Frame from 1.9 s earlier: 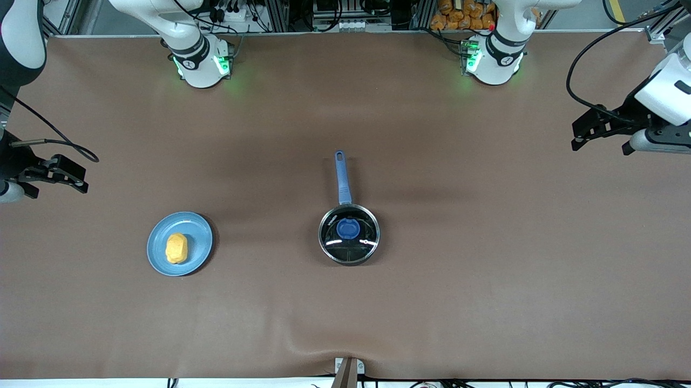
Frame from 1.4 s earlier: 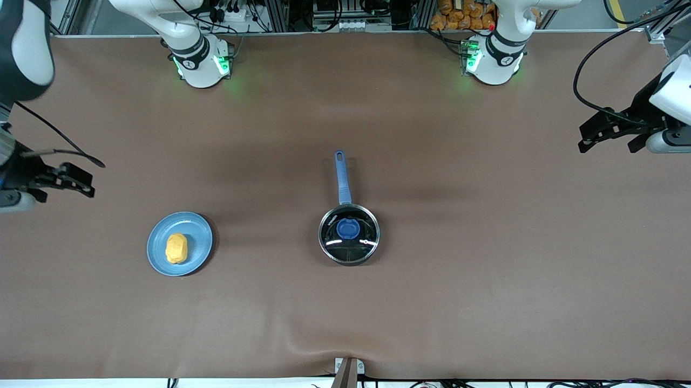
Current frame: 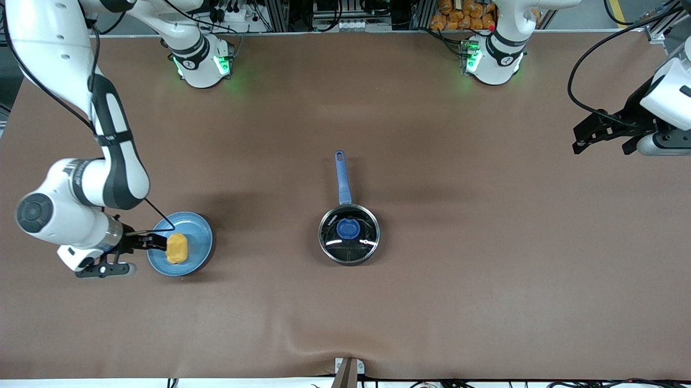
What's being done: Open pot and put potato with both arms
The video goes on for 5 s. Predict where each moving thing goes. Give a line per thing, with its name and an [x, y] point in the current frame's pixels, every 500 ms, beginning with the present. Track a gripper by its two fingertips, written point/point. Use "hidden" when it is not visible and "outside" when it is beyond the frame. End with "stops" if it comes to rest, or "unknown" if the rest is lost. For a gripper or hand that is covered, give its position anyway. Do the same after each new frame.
yellow potato: [177, 249] [177, 249] [177, 249] [177, 249] [174, 250] [172, 250] [180, 246] [188, 240] [199, 236] [211, 233] [225, 230]
glass lid with blue knob: [349, 234] [349, 234] [349, 234] [349, 234] [349, 234] [349, 234] [349, 234] [349, 234] [350, 233] [352, 233] [376, 233]
robot's left gripper: [576, 151]/[621, 151] [572, 152]/[617, 152] [519, 158]/[562, 160] [438, 181]/[477, 178] [386, 207]/[421, 200] [350, 221]/[382, 215] [336, 231]/[369, 227] [334, 233]/[366, 230] [332, 232]/[363, 229] [337, 234]/[357, 231] [343, 239]/[364, 235]
robot's right gripper: [134, 250]/[164, 247] [154, 253]/[182, 251] [158, 252]/[185, 250] [165, 252]/[182, 251] [165, 254]/[182, 252] [162, 253]/[180, 251] [171, 251]/[189, 249] [178, 242]/[197, 241] [187, 239]/[207, 238] [202, 236]/[221, 236] [207, 236]/[226, 236]

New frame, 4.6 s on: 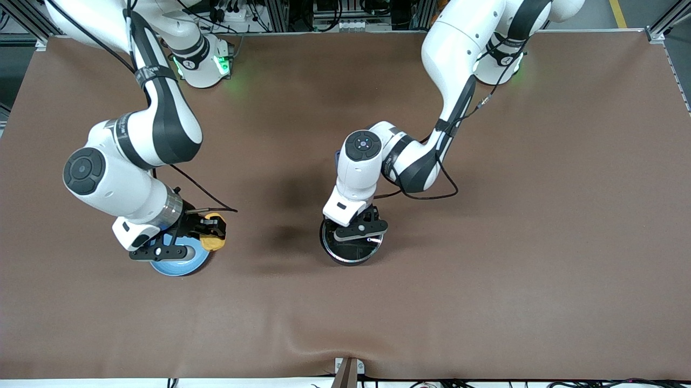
yellow potato: [213, 233] [228, 229] [260, 228] [307, 230] [333, 230] [350, 230] [353, 233] stops
glass lid with blue knob: [352, 233] [382, 233] [431, 225] [490, 213] [499, 223] [503, 232] [497, 237] [491, 237] stops
robot's left gripper: [337, 234]/[356, 231] [350, 240]/[371, 235] [413, 227]/[435, 223] [493, 211]/[515, 211] [499, 222]/[519, 223] [496, 232]/[515, 233] [497, 233]/[517, 235] [500, 237]/[523, 239] [529, 210]/[565, 213] [561, 176]/[602, 181] [565, 168]/[609, 173]
robot's right gripper: [203, 237]/[222, 236] [209, 236]/[229, 236] [251, 230]/[271, 229] [301, 236]/[321, 233] [331, 235]/[350, 230] [342, 234]/[359, 229] [344, 237]/[360, 232] [344, 238]/[362, 233] [334, 244]/[363, 236] [286, 247]/[320, 242] [176, 236]/[215, 235]

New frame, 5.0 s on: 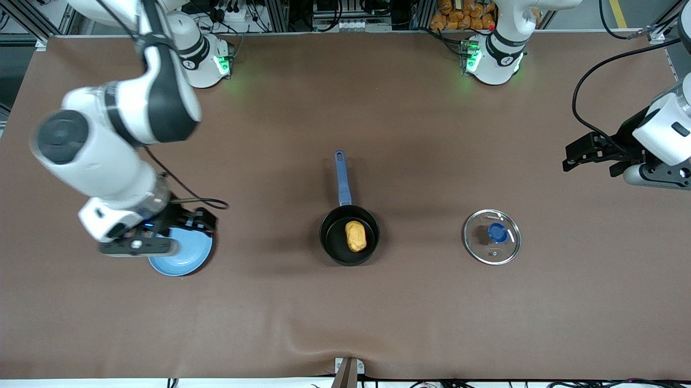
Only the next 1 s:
robot's left gripper: [565, 168]/[608, 173] [564, 170]/[607, 173] [584, 163]/[628, 163]
robot's right gripper: [171, 234]/[210, 234] [98, 215]/[139, 216] [51, 189]/[95, 189]

